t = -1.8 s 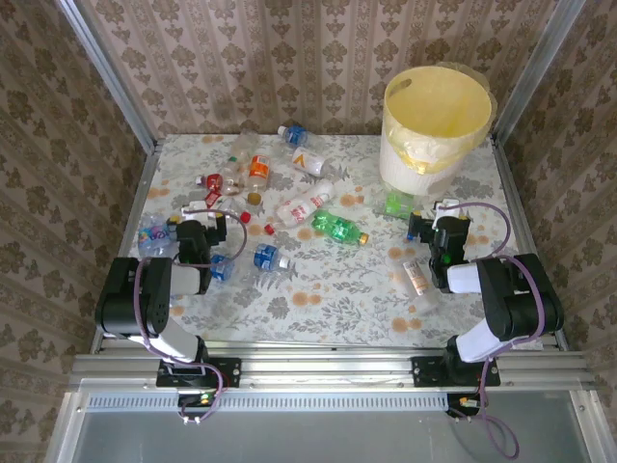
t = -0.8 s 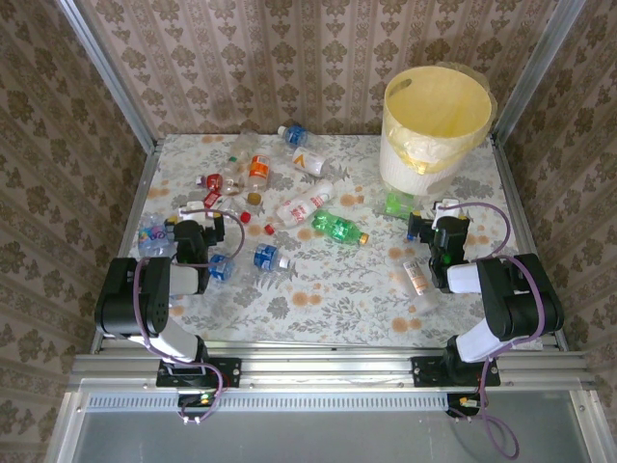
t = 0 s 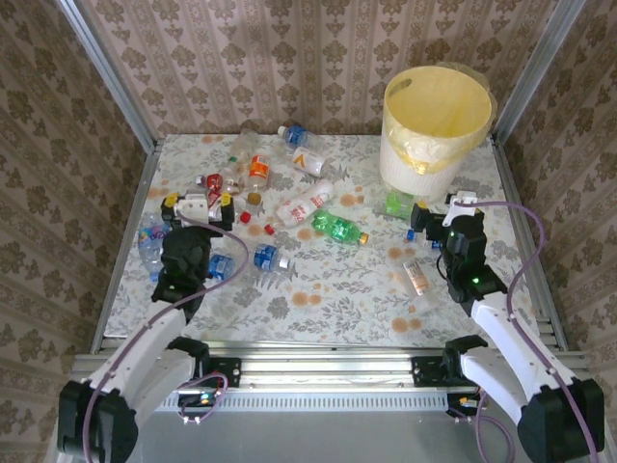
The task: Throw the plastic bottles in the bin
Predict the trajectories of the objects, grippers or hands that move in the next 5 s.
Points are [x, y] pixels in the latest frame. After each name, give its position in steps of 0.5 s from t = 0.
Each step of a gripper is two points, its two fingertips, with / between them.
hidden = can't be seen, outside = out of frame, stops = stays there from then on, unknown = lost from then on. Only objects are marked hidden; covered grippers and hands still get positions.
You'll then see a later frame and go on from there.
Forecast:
clear bottle with peach label: [415, 281] [415, 281] [415, 281] [415, 281] [410, 282] [404, 282] [402, 272] [403, 256] [417, 194] [449, 123] [462, 88]
robot's left gripper: [180, 193]/[221, 193] [219, 204]/[256, 213] [231, 228]/[265, 238] [227, 236]/[261, 246] [225, 237]/[259, 247] [224, 237]/[258, 247] [222, 237]/[256, 247] [219, 236]/[254, 246] [216, 239]/[250, 249] [208, 238]/[244, 247] [205, 238]/[241, 246]
robot's right gripper: [423, 203]/[461, 207] [381, 228]/[416, 224] [393, 264]/[430, 261] [397, 269]/[432, 271] [390, 273]/[416, 275] [393, 273]/[411, 274] [387, 254]/[405, 257] [388, 236]/[405, 239] [406, 170]/[425, 169] [435, 103]/[462, 95] [454, 69]/[488, 61]

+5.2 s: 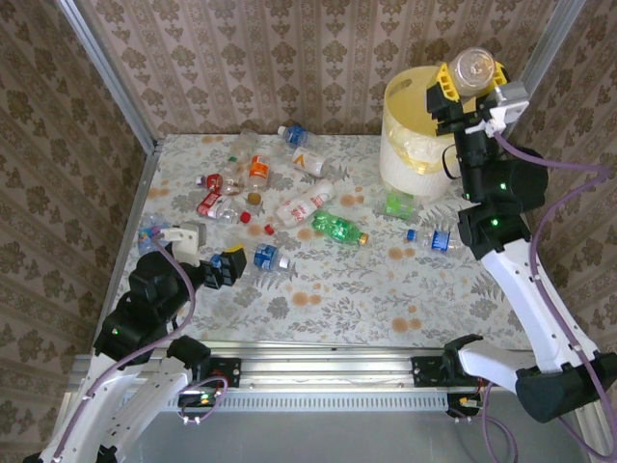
clear bottle with peach label: [462, 83] [442, 79] hidden hidden hidden hidden hidden hidden hidden hidden hidden
robot's left gripper: [204, 238]/[240, 245] [203, 239]/[240, 246] [205, 240]/[242, 248] [202, 241]/[239, 251] [215, 228]/[250, 251] [218, 228]/[253, 251] [215, 228]/[251, 251] stops
robot's right gripper: [449, 64]/[481, 58] [432, 51]/[469, 54] [442, 72]/[487, 79] [445, 145]/[483, 161] [428, 223]/[453, 247] [434, 238]/[450, 267] [443, 238]/[455, 268] [446, 230]/[457, 261] [450, 220]/[460, 251] [449, 219]/[457, 249] [447, 224]/[456, 250]

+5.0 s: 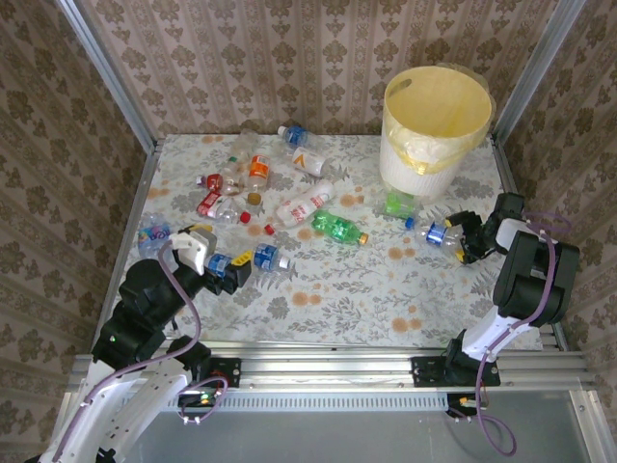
clear bottle with blue cap and label: [435, 234] [428, 243] [421, 249] [420, 250] [417, 250] [412, 248] [408, 255] [408, 257] [410, 255] [411, 241] [415, 213]
robot's right gripper: [447, 224]/[456, 250] [440, 236]/[451, 257] [433, 240]/[448, 261] [433, 233]/[457, 253] [421, 234]/[451, 245] [407, 236]/[436, 242] [395, 249]/[424, 254] [397, 257]/[425, 261] [399, 256]/[419, 259] [401, 244]/[417, 246] [401, 206]/[416, 206]

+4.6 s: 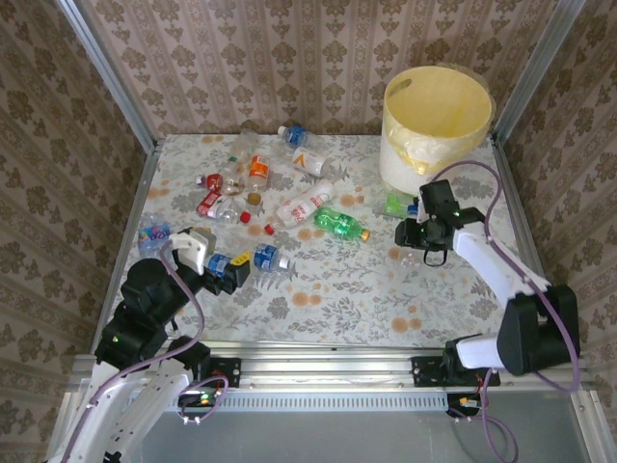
clear bottle with blue cap and label: [412, 237] [415, 207] [422, 186] [435, 178] [436, 172] [458, 147] [444, 99] [433, 61] hidden hidden hidden
robot's left gripper: [212, 231]/[247, 251] [213, 231]/[248, 252] [206, 234]/[241, 260] [205, 239]/[239, 265] [204, 242]/[238, 265] [205, 242]/[238, 265] [202, 241]/[236, 263] stops
robot's right gripper: [401, 238]/[417, 240] [402, 199]/[417, 198] [409, 183]/[423, 181] [420, 176]/[435, 174] [422, 170]/[437, 167] [447, 136]/[466, 133] [446, 72]/[469, 68] [415, 76]/[449, 79] [423, 98]/[465, 102] [413, 165]/[447, 174] [407, 193]/[430, 203]

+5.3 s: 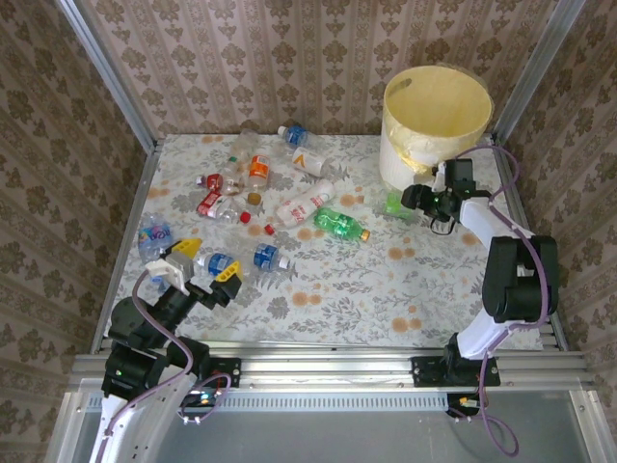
clear bottle with light green label: [398, 205] [398, 205] [398, 205] [398, 205] [398, 205] [398, 205] [395, 205] [386, 205] [381, 205] stops
robot's right gripper: [406, 199]/[426, 207] [406, 204]/[421, 210] [404, 207]/[421, 213] [411, 212]/[426, 219] [413, 211]/[425, 217] [411, 203]/[422, 209] [406, 207]/[417, 213] [390, 215]/[402, 219] [369, 223]/[384, 224] [371, 220]/[397, 219] [374, 209]/[401, 206]

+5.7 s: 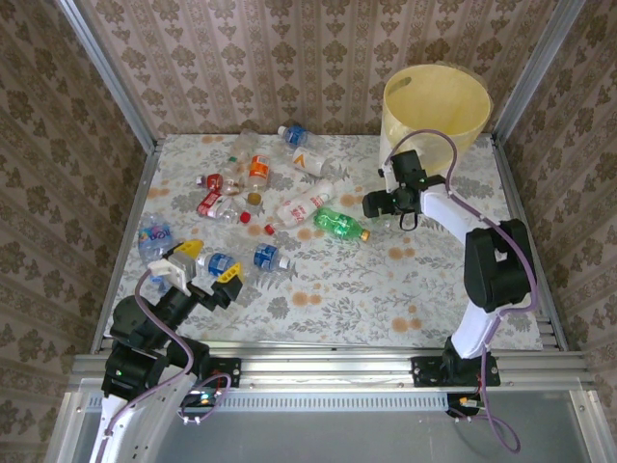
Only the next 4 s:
clear bottle with light green label: [378, 205] [377, 206] [377, 206] [379, 208] [383, 219] [383, 228] [371, 205] [381, 150] [411, 106]
robot's right gripper: [369, 208]/[396, 204] [366, 210]/[394, 205] [368, 214]/[390, 210] [372, 213]/[387, 210] [378, 225]/[392, 223] [378, 239]/[392, 238] [365, 221]/[379, 217] [375, 168]/[391, 160] [400, 124]/[420, 115]

